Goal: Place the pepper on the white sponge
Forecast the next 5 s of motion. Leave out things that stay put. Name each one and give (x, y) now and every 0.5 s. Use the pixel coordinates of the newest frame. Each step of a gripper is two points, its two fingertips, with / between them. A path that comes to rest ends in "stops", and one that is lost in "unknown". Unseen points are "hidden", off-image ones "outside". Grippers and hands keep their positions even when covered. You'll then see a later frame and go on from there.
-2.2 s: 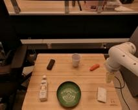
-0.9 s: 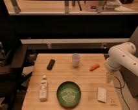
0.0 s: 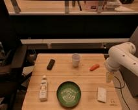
robot's right gripper: (106, 80)/(102, 64) (104, 77)/(101, 62) (103, 75)/(99, 61) (102, 75)/(98, 61) (102, 73)/(97, 60) (100, 72)/(96, 59) (99, 71)/(94, 59) (99, 71)/(94, 60) (99, 72)/(93, 60) (99, 73)/(93, 61) (100, 73)/(94, 62)

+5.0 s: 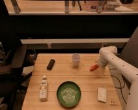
red pepper: (94, 68) (94, 68) (94, 68) (94, 68) (94, 67) (94, 67) (94, 67) (95, 69) (97, 73) (98, 75) (100, 76)
robot's right gripper: (100, 73)/(94, 62) (101, 73)/(94, 63) (101, 74)/(95, 63) (102, 75)/(95, 64) (102, 75)/(95, 65) (102, 76)/(95, 65) (103, 76)/(96, 65) (103, 76)/(96, 67) (103, 76)/(97, 68) (102, 73)/(100, 71) (103, 73)/(103, 72)

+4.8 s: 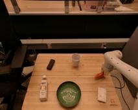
red pepper: (100, 76) (102, 77) (103, 78) (105, 81) (105, 83) (106, 85) (106, 87) (106, 88) (106, 90) (106, 90) (106, 91)
robot's right gripper: (103, 73)/(102, 72) (105, 74)/(104, 73) (106, 76)/(106, 75) (108, 78)/(107, 77) (109, 81)/(108, 80) (109, 82)/(108, 81) (110, 84)/(109, 82) (110, 85)/(109, 84) (109, 86)/(108, 85) (110, 88)/(108, 86) (111, 90)/(106, 85)

